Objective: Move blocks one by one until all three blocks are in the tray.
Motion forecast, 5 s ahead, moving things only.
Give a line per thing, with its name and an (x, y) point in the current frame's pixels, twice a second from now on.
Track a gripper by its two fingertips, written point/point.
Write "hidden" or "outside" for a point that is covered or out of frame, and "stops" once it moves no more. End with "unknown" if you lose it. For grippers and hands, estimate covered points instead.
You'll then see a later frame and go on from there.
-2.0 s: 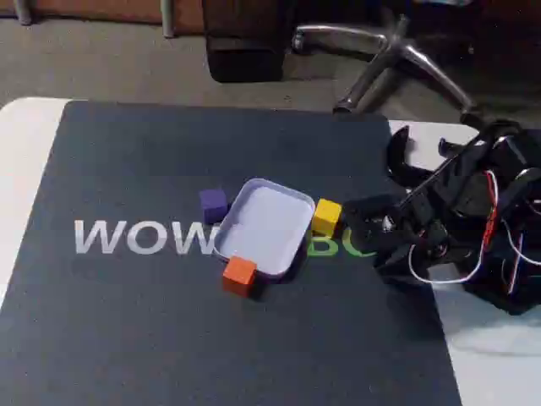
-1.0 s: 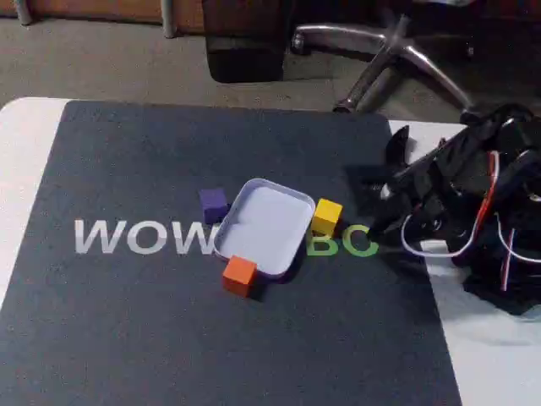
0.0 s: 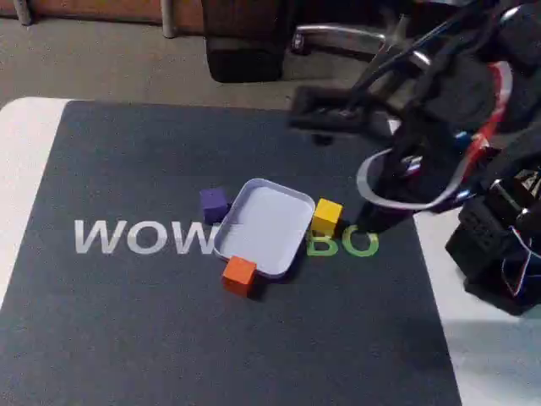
gripper: (357, 232)/(357, 232) (267, 243)/(267, 243) (225, 241)/(224, 242) (268, 249)/(267, 255) (252, 254)/(250, 261) (252, 259)/(247, 277) (244, 265)/(238, 288) (243, 262)/(236, 285) (241, 251)/(234, 274) (245, 249)/(238, 273) (242, 259)/(235, 284)

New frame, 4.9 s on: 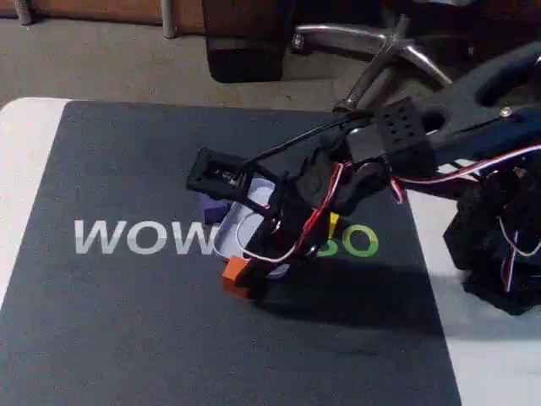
orange cube: (239, 277) (238, 277) (244, 260) (254, 234) (260, 214) (261, 209) (276, 229) (279, 233) stops
gripper: (242, 258)/(235, 283) (241, 265)/(236, 285) (243, 258)/(238, 275) (265, 217)/(260, 232) (264, 206)/(258, 220) (263, 200)/(258, 218) (262, 186)/(258, 214) (230, 172)/(225, 200) (216, 177)/(214, 206) (215, 187)/(216, 218) (202, 191)/(201, 209)

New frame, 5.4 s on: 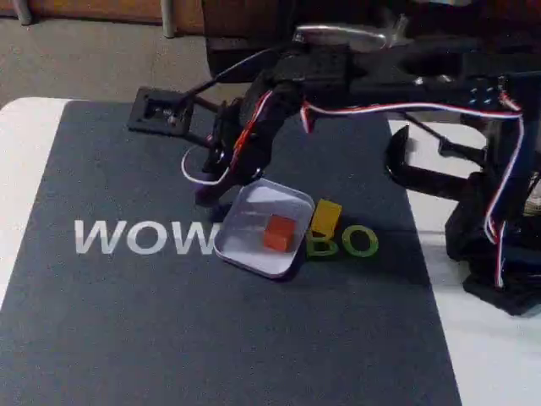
purple cube: (209, 192) (246, 174) (270, 168) (274, 183) (279, 198) (281, 206) stops
gripper: (201, 180)/(198, 198) (249, 160)/(247, 178) (256, 156)/(255, 177) (259, 148)/(257, 174) (321, 137)/(322, 166) (376, 149)/(380, 178) (366, 168)/(371, 197) (343, 178)/(343, 204) (335, 180)/(336, 207) (333, 190)/(336, 219) (328, 193)/(330, 221)

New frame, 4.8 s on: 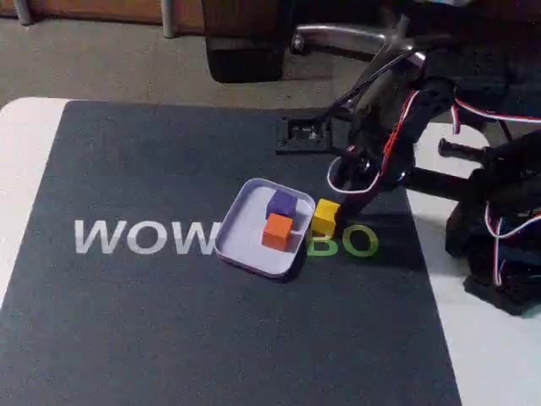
yellow cube: (326, 217) (326, 217) (327, 217) (318, 207) (310, 198) (296, 196) (265, 221) (246, 236) stops
gripper: (332, 192)/(334, 221) (326, 194)/(327, 222) (327, 200)/(329, 228) (324, 205)/(325, 225) (317, 197)/(317, 214) (292, 189)/(290, 207) (263, 210)/(261, 230) (263, 206)/(261, 233) (289, 221)/(294, 251) (333, 263)/(348, 293) (365, 270)/(378, 292)

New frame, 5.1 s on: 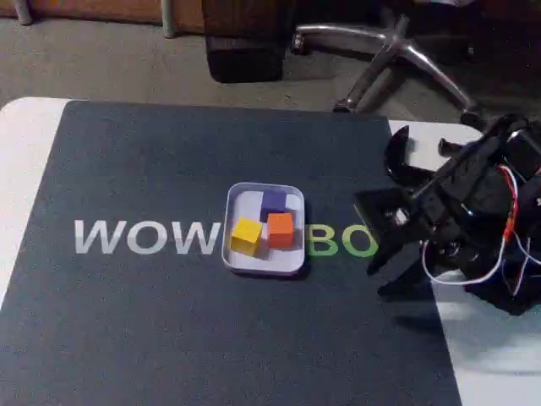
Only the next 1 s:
gripper: (369, 275)/(380, 293) (385, 288)/(385, 288) (384, 286)/(385, 287)

